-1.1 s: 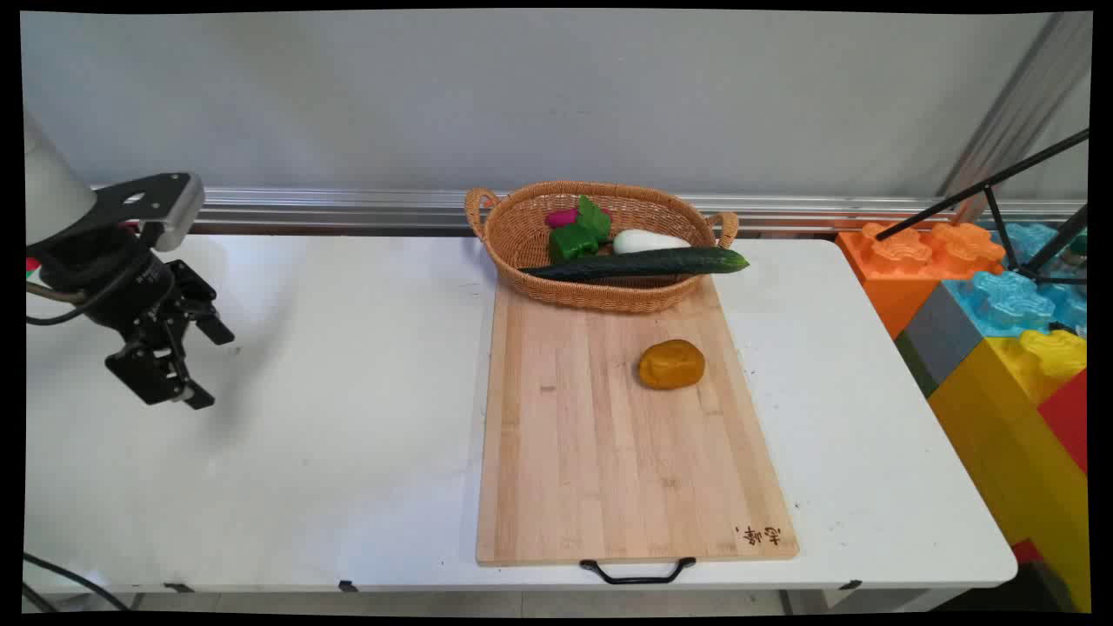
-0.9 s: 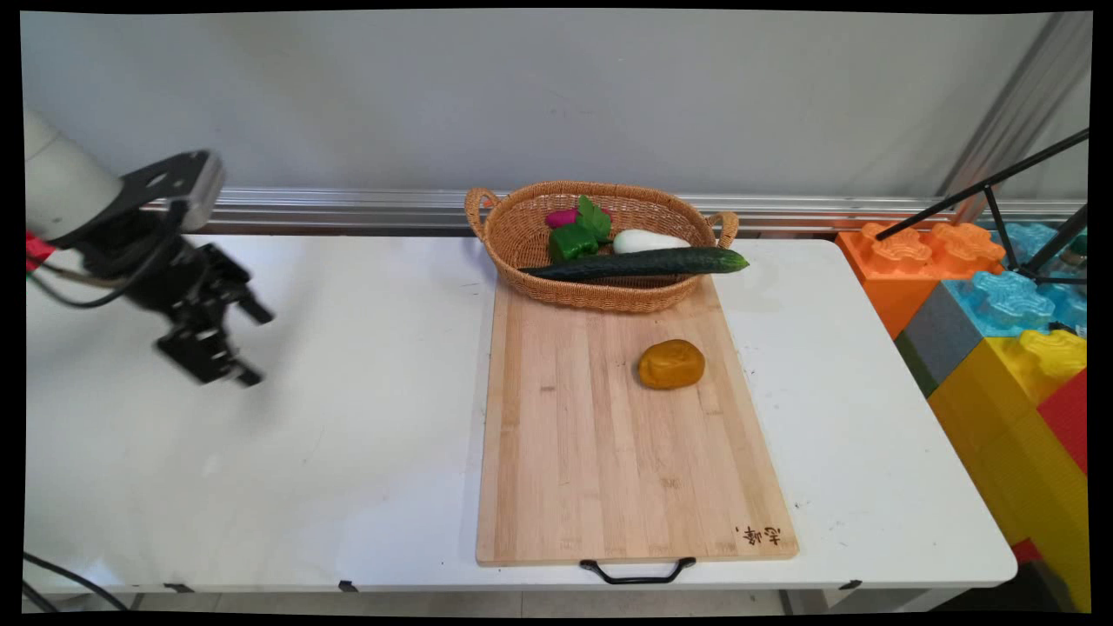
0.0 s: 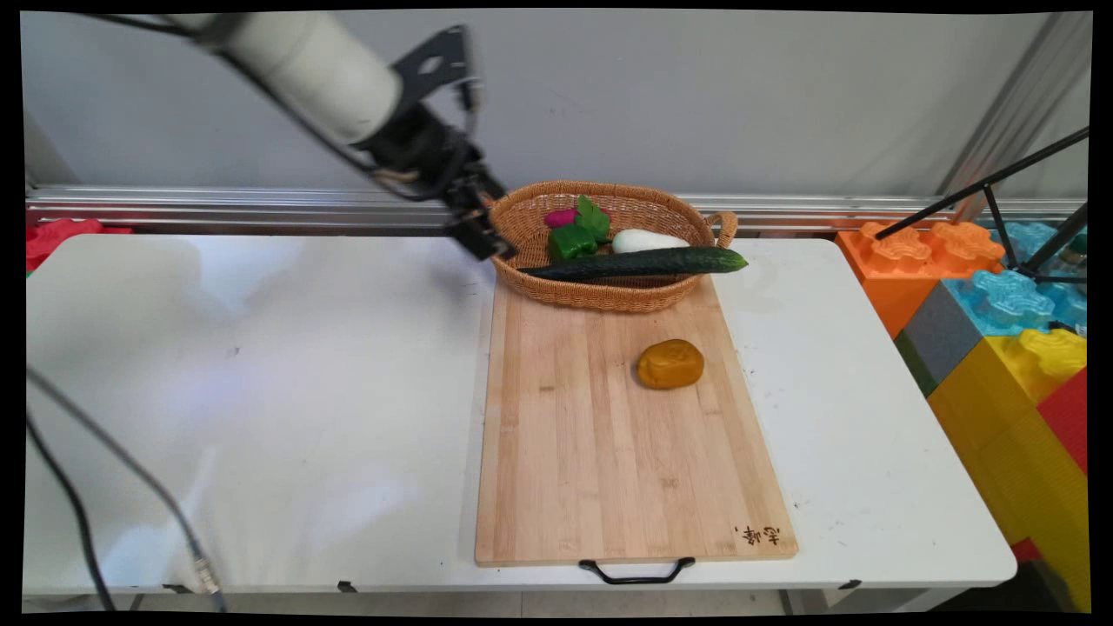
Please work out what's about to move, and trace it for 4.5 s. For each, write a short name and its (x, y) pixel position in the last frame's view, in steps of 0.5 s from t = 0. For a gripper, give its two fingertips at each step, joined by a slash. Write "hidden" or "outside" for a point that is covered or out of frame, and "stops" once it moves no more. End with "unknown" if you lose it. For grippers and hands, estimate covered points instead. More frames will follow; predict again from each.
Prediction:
green cucumber: (637, 264) (637, 264) (637, 264) (637, 264) (637, 256) (638, 247) (656, 248) (661, 320) (642, 401) (631, 429)
black robot gripper: (511, 254)/(503, 197) (593, 250)/(583, 193) (619, 266)/(612, 221) (632, 282)/(627, 242) (637, 272)/(633, 239) (641, 260)/(638, 235) (663, 262)/(656, 236) (668, 336)/(663, 307) (647, 422)/(644, 389) (637, 456)/(635, 419)

